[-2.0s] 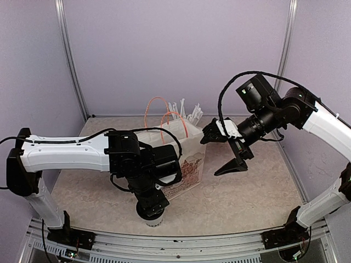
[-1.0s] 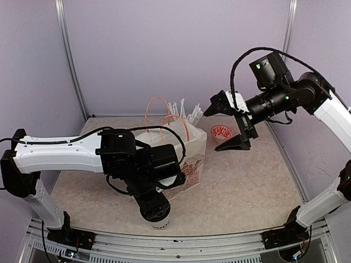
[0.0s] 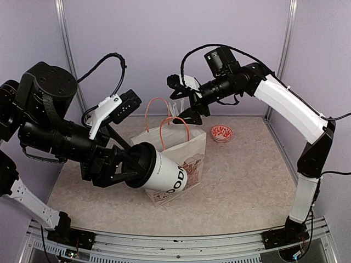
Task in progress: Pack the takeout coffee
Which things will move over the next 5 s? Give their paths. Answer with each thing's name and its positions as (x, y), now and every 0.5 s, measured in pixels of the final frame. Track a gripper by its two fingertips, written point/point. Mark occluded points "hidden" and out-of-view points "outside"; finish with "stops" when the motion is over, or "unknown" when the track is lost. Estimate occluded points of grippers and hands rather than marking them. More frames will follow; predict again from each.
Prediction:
white coffee cup with black lid: (156, 170) (98, 87) (111, 97) (131, 118) (146, 135) (158, 146) (171, 157) (173, 168) (172, 175) hidden hidden
paper bag with orange handles: (170, 162) (167, 161) (169, 162) (169, 162) (171, 161) (174, 161) (179, 163) (184, 166) (186, 173) (184, 181) (184, 187)
coffee cup with black lid: hidden hidden hidden hidden hidden (186, 170) (190, 171) (192, 172) (193, 176) (194, 185) (195, 187)
robot's left gripper: (132, 153)/(144, 172) (73, 90)/(77, 89) (83, 95)/(97, 96) (107, 109)/(125, 114) (125, 124)/(141, 133) (142, 133)/(157, 143) (158, 142)/(172, 158) (164, 155)/(176, 175) (163, 167)/(175, 188) (156, 175)/(168, 195) (159, 180)/(170, 201)
robot's right gripper: (174, 122)/(172, 98) (166, 128)/(165, 116) (172, 128)/(171, 117) (168, 122)/(169, 107) (169, 124)/(169, 123) (181, 127)/(181, 127) (184, 127)/(184, 126) (186, 132)/(186, 130) (201, 138)/(197, 123) (198, 128)/(197, 115) (193, 145)/(193, 134)

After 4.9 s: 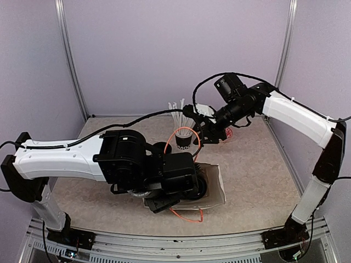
paper bag with orange handles: (184, 186) (185, 192) (185, 194) (185, 195) (184, 191) (180, 184) (179, 181) (181, 184) (183, 182) (187, 177) (192, 175)
robot's left gripper: (159, 179)/(170, 200) (163, 185)/(173, 207) (164, 183)/(172, 205) (161, 182)/(166, 203) (162, 177)/(167, 197) (161, 173)/(166, 193) (162, 176)/(167, 196) (164, 185)/(170, 205) (168, 184)/(174, 203) (173, 180)/(181, 197) (177, 179)/(186, 196)
robot's right gripper: (195, 143)/(194, 131) (186, 153)/(186, 143) (184, 159)/(183, 149) (184, 165)/(184, 156) (184, 168)/(182, 160) (183, 173)/(182, 165) (184, 177)/(182, 170) (186, 184)/(182, 177) (203, 150)/(201, 141) (219, 140)/(217, 130) (224, 137)/(223, 127)

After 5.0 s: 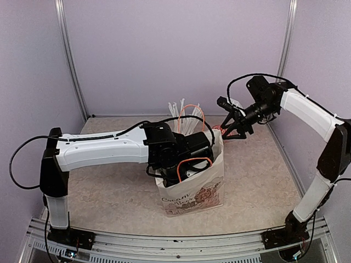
paper bag with orange handles: (191, 175) (195, 175) (199, 177) (203, 179) stops
robot's left gripper: (177, 179)/(186, 196) (181, 179)/(190, 196) (182, 179)/(193, 197) (186, 175)/(200, 195) (189, 167)/(204, 188) (195, 137)/(213, 159) (175, 96)/(198, 116) (102, 86)/(127, 87) (107, 89)/(130, 90) (95, 98)/(119, 98) (110, 80)/(125, 80)
robot's right gripper: (223, 138)/(223, 128) (224, 136)/(224, 126) (225, 137)/(225, 127) (225, 136)/(225, 126) (226, 135)/(226, 125) (225, 123)/(226, 114) (237, 109)/(243, 99) (257, 101)/(271, 93) (254, 104)/(269, 97) (256, 105)/(271, 98) (255, 107)/(267, 96)

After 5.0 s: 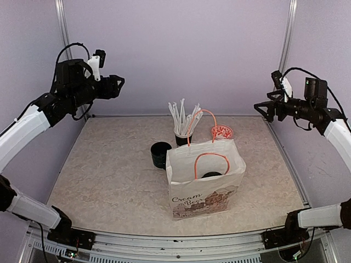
white paper-wrapped straw: (182, 121) (182, 121) (183, 120) (181, 118) (179, 120) (180, 122) (180, 122) (181, 123) (181, 120) (181, 100) (186, 114)
robot's left gripper: (108, 81)/(124, 82) (158, 109)/(168, 109) (173, 114)/(175, 114) (172, 102)/(173, 102) (171, 99)/(172, 99) (174, 105)/(175, 105) (169, 113)/(178, 115) (173, 117)/(180, 120) (178, 117)/(178, 117) (174, 90)/(174, 91) (170, 77)/(170, 77)
robot's right gripper: (255, 106)/(268, 95) (247, 126)/(255, 115) (245, 133)/(252, 121) (245, 134)/(251, 122) (245, 135)/(250, 123) (245, 136)/(250, 123) (245, 136)/(250, 123) (244, 137)/(249, 125) stops

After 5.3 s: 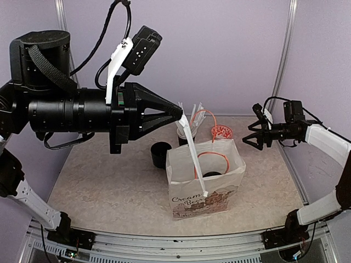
white paper-wrapped straw: (194, 155) (211, 139) (221, 118) (221, 102) (226, 125) (220, 164) hidden hidden hidden hidden hidden
robot's left gripper: (181, 112)/(181, 113) (209, 126)/(209, 126) (209, 75)/(209, 76) (204, 46)/(204, 47) (222, 97)/(222, 97) (227, 135)/(228, 136) (154, 85)/(169, 91) (154, 102)/(164, 102) (166, 109)/(172, 109) (168, 107)/(172, 106) (170, 105)/(170, 105)
robot's right gripper: (244, 140)/(249, 128) (244, 140)/(250, 128) (244, 141)/(250, 128) (245, 141)/(251, 128) (245, 141)/(251, 128) (245, 142)/(251, 128) (244, 143)/(250, 130) (243, 145)/(249, 132) (243, 146)/(249, 133) stops

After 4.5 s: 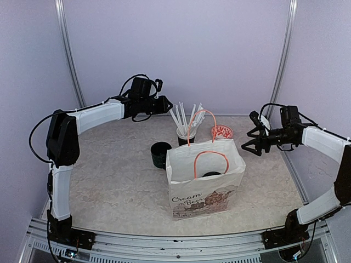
white paper-wrapped straw: (178, 124) (178, 123) (177, 116) (177, 118) (178, 124) (176, 126) (175, 126) (175, 126) (175, 126) (175, 125) (170, 108)
robot's left gripper: (168, 107)/(172, 106) (170, 105)/(170, 105) (169, 94)/(169, 94) (170, 96)/(171, 96) (169, 102)/(175, 101) (169, 99)/(176, 99) (160, 108)/(169, 108) (157, 105)/(164, 104) (162, 109)/(165, 109) (166, 111)/(166, 111) (156, 84)/(156, 84)

